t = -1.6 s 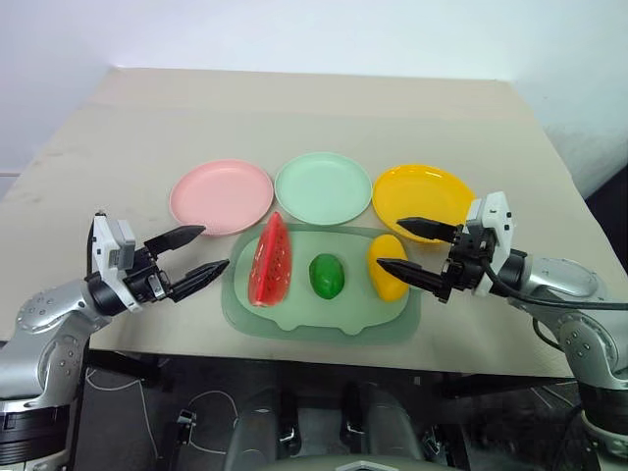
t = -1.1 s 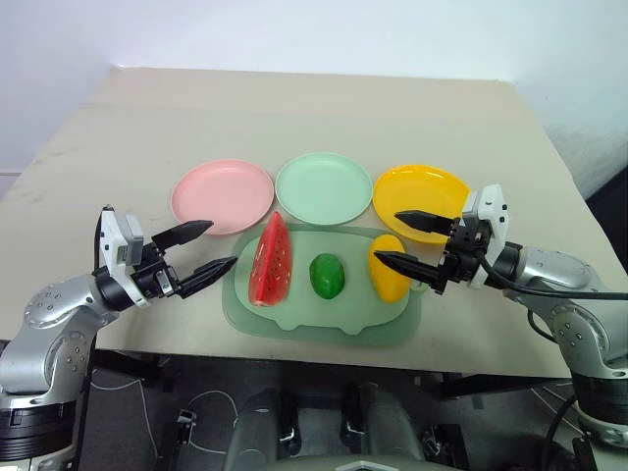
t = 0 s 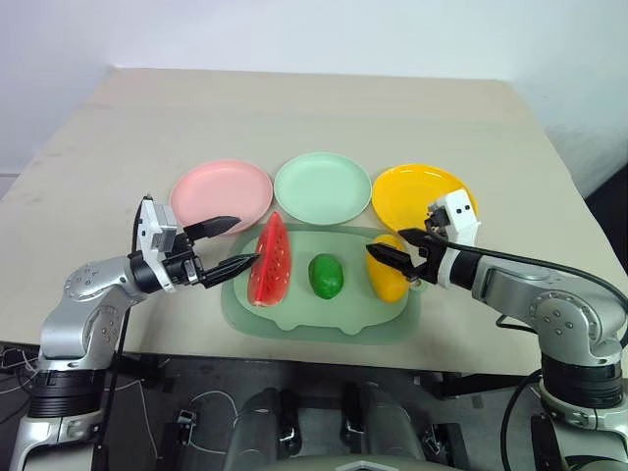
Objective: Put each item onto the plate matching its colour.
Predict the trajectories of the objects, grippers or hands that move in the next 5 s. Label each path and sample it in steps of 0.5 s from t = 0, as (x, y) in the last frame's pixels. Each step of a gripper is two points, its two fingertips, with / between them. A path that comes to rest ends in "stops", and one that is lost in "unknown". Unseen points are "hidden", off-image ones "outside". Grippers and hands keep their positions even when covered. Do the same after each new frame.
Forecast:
yellow mango: (389, 267) (387, 246) (386, 224) (404, 191) (409, 192) (414, 194) stops
green lime: (326, 276) (326, 276) (326, 276) (326, 276) (326, 276) (326, 276) (326, 276) (324, 271) (322, 264) (327, 181) (320, 185)
left gripper: (240, 220)/(260, 255) (237, 225)/(257, 261) (234, 231)/(254, 267) (233, 230)/(253, 266) (230, 229)/(251, 265) (227, 229)/(249, 264) (227, 237)/(248, 273) (227, 239)/(247, 276) (227, 238)/(246, 276) (216, 235)/(238, 271) (215, 235)/(239, 270)
right gripper: (397, 232)/(366, 246) (399, 226)/(368, 243) (400, 221)/(370, 239) (403, 195)/(371, 211) (381, 203)/(351, 218) (358, 211)/(331, 226) (339, 244)/(311, 261) (332, 256)/(307, 275) (334, 257)/(311, 280) (337, 181)/(313, 196) (330, 179)/(307, 194)

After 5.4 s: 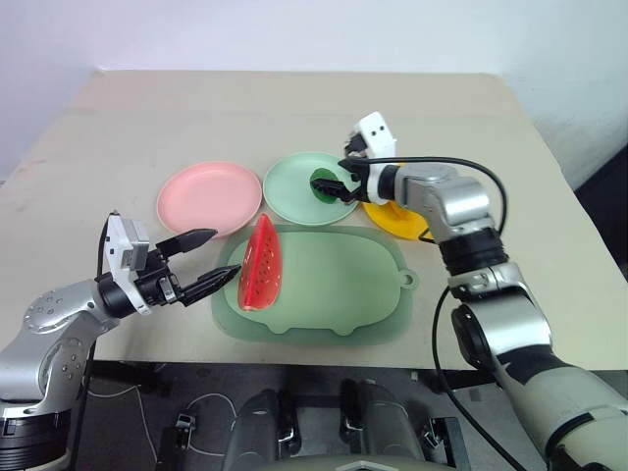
green lime: (325, 185) (341, 180) (348, 180) stops
red watermelon slice: (269, 263) (269, 263) (269, 263) (269, 263) (269, 263) (268, 265) (251, 251) (244, 221) (236, 191) (236, 179) (237, 181)
left gripper: (218, 232)/(241, 266) (217, 228)/(245, 258) (219, 217)/(252, 241) (234, 231)/(270, 252) (246, 235)/(283, 253) (249, 253)/(284, 266) (238, 242)/(264, 251) (229, 213)/(255, 221) (219, 184)/(246, 191) (207, 165)/(239, 177) (204, 171)/(240, 196)
right gripper: (338, 163)/(311, 183) (367, 176)/(342, 206) (372, 205)/(351, 241) (373, 201)/(351, 237) (374, 199)/(350, 235) (377, 196)/(352, 231) (379, 195)/(353, 229) (381, 194)/(355, 227) (384, 193)/(356, 226) (390, 191)/(362, 223) (399, 186)/(370, 215)

